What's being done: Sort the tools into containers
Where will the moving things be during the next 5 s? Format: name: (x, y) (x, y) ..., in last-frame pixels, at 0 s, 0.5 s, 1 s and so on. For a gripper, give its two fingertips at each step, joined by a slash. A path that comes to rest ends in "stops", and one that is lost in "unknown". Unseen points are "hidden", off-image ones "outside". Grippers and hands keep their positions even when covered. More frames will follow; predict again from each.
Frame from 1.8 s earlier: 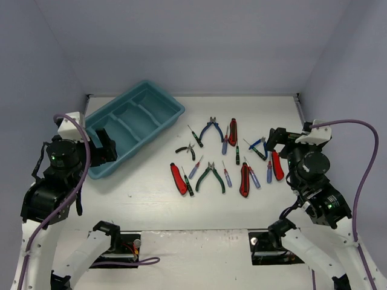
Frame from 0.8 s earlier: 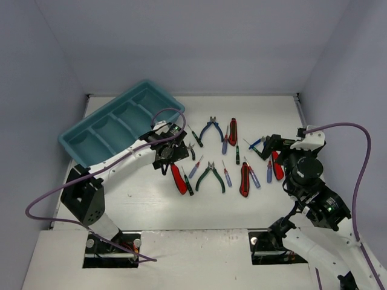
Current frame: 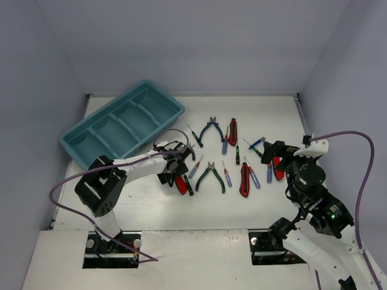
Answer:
red utility knife: (179, 179) (173, 175) (134, 132) (120, 135) (120, 141) (120, 141) (120, 141) hidden (120, 141) stops
red utility knife: (244, 181) (244, 181) (244, 181) (244, 181) (244, 181) (244, 181) (243, 179) (236, 161) (222, 147) (214, 145) (201, 143)
robot's left gripper: (168, 180)/(181, 173) (170, 179)/(176, 176) (128, 126)/(134, 121) (116, 135)/(122, 132) (106, 134)/(122, 126) (116, 127)/(135, 119) (132, 140)/(152, 135) (156, 143)/(175, 142) (189, 134)/(207, 133) (204, 132)/(214, 132) (200, 128)/(204, 128)
robot's right gripper: (266, 142)/(293, 147) (264, 145)/(292, 149) (263, 147)/(291, 149) (256, 148)/(283, 150) (241, 157)/(265, 161) (237, 177)/(256, 181) (237, 179)/(247, 181) (235, 164)/(242, 165) (216, 146)/(224, 144) (208, 147)/(214, 144) (204, 146)/(220, 138)

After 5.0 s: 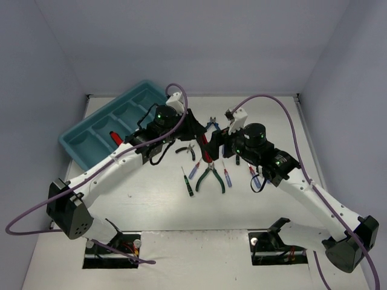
red utility knife: (204, 143) (158, 138) (124, 136) stops
red utility knife: hidden hidden hidden (277, 166) (277, 166) (277, 166) (278, 165) (267, 153) (248, 136) (227, 138) (229, 137)
robot's left gripper: (200, 128)/(204, 128) (129, 113)/(132, 111) (115, 131)/(121, 127) (106, 128)/(122, 118) (125, 125)/(144, 121) (128, 133)/(147, 129) (129, 133)/(149, 130) (136, 134)/(155, 132) (164, 125)/(181, 122) (202, 127)/(219, 125) (205, 124)/(223, 123)
robot's right gripper: (204, 146)/(220, 138) (234, 141)/(257, 137) (251, 144)/(275, 144) (267, 150)/(289, 153) (273, 161)/(292, 168) (272, 166)/(290, 173) (276, 168)/(284, 171) (277, 161)/(285, 164) (241, 139)/(250, 139) (221, 143)/(228, 141) (223, 143)/(230, 141)

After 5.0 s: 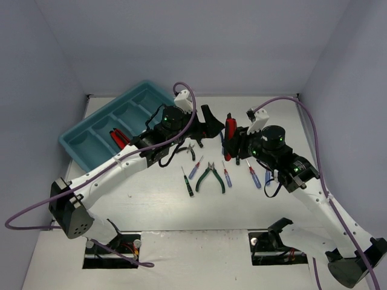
red utility knife: (229, 137) (223, 140) (223, 140) (182, 128) (125, 126) (115, 135) hidden hidden hidden hidden hidden
red utility knife: hidden (233, 132) (233, 132) (233, 132) (233, 132) (233, 132) (233, 132) (233, 132) (235, 132) (230, 121) (212, 124)
robot's left gripper: (205, 125)/(223, 124) (203, 121)/(221, 120) (214, 131)/(227, 131) (199, 122)/(202, 122) (115, 114)/(118, 112) (105, 129)/(118, 119) (97, 119)/(117, 108) (120, 143)/(142, 136) (124, 146)/(146, 141) (131, 141)/(153, 137) (159, 119)/(179, 116)
robot's right gripper: (223, 143)/(231, 141) (219, 145)/(226, 143) (217, 146)/(225, 143) (213, 142)/(230, 138) (221, 142)/(239, 138) (233, 138)/(251, 138) (235, 131)/(250, 134) (232, 130)/(245, 132) (232, 133)/(241, 134) (232, 128)/(238, 128) (200, 119)/(207, 117)

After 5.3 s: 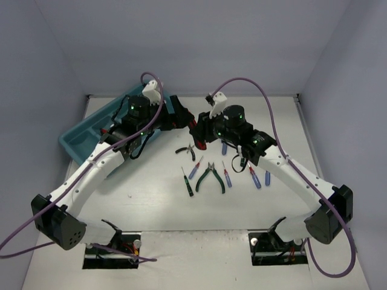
red utility knife: (196, 132) (193, 129) (159, 126) (121, 130) (115, 138) stops
green and black screwdriver: (188, 183) (188, 183) (188, 183) (188, 183) (188, 183) (188, 183) (188, 183) (187, 184) (152, 173) (104, 156) (100, 159)
robot's left gripper: (175, 117)/(193, 115) (190, 118)/(194, 117) (154, 111)/(157, 110) (104, 129)/(109, 125) (101, 128)/(117, 117) (163, 166)/(182, 163) (183, 184)/(196, 182) (186, 187)/(189, 186) (157, 165)/(161, 163) (98, 152)/(101, 150) (91, 155)/(105, 146)
robot's right gripper: (191, 130)/(197, 127) (190, 130)/(196, 127) (194, 139)/(211, 132) (207, 149)/(225, 143) (215, 149)/(234, 145) (230, 148)/(250, 148) (233, 151)/(252, 152) stops

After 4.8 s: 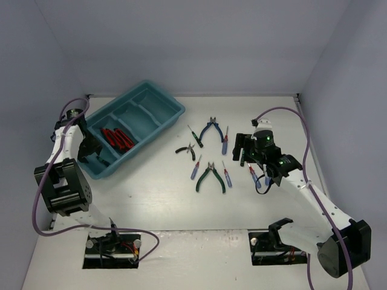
green and black screwdriver: (196, 137) (196, 137) (196, 137) (196, 137) (194, 138) (196, 140) (141, 121) (101, 150) (101, 159) (102, 159) hidden
robot's left gripper: (88, 161)/(97, 155) (139, 130)/(154, 127) (183, 135)/(194, 133) (190, 134)/(197, 132) (191, 138)/(195, 137) (193, 135)/(196, 135) (132, 119)/(135, 118) (92, 149)/(95, 147) (84, 152)/(97, 143) (101, 142)/(117, 134) (122, 144)/(138, 138)
robot's right gripper: (234, 151)/(254, 151) (234, 151)/(254, 151) (235, 151)/(255, 151) (235, 151)/(255, 151) (236, 151)/(256, 151) (236, 152)/(256, 152) (236, 152)/(256, 153) (233, 155)/(253, 157) (233, 157)/(250, 160) (235, 165)/(246, 167) (238, 160)/(242, 161)

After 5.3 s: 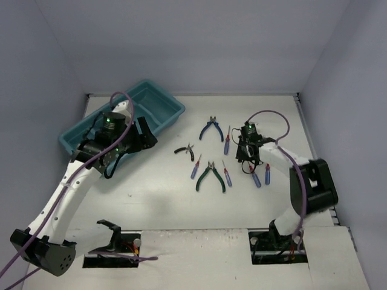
green and black screwdriver: (241, 149) (221, 130) (215, 130) (206, 130) (121, 147) (96, 157) stops
green and black screwdriver: hidden hidden hidden hidden hidden hidden (256, 152) (253, 151) (246, 151) (231, 145) (217, 137)
robot's left gripper: (141, 145)/(157, 141) (187, 131)/(202, 130) (207, 127)/(221, 126) (212, 128)/(215, 127) (125, 127)/(128, 125) (87, 156)/(93, 152) (91, 145)/(106, 134) (115, 140)/(132, 132) (123, 142)/(139, 135) (149, 136)/(166, 133) (191, 129)/(205, 125)
robot's right gripper: (238, 157)/(241, 158) (220, 143)/(224, 143) (215, 143)/(218, 142) (209, 142)/(217, 139) (218, 141)/(234, 140) (237, 147)/(254, 149) (249, 149)/(264, 152) (249, 153)/(263, 155) (244, 155)/(248, 155) (232, 147)/(235, 147) (211, 135)/(214, 134)

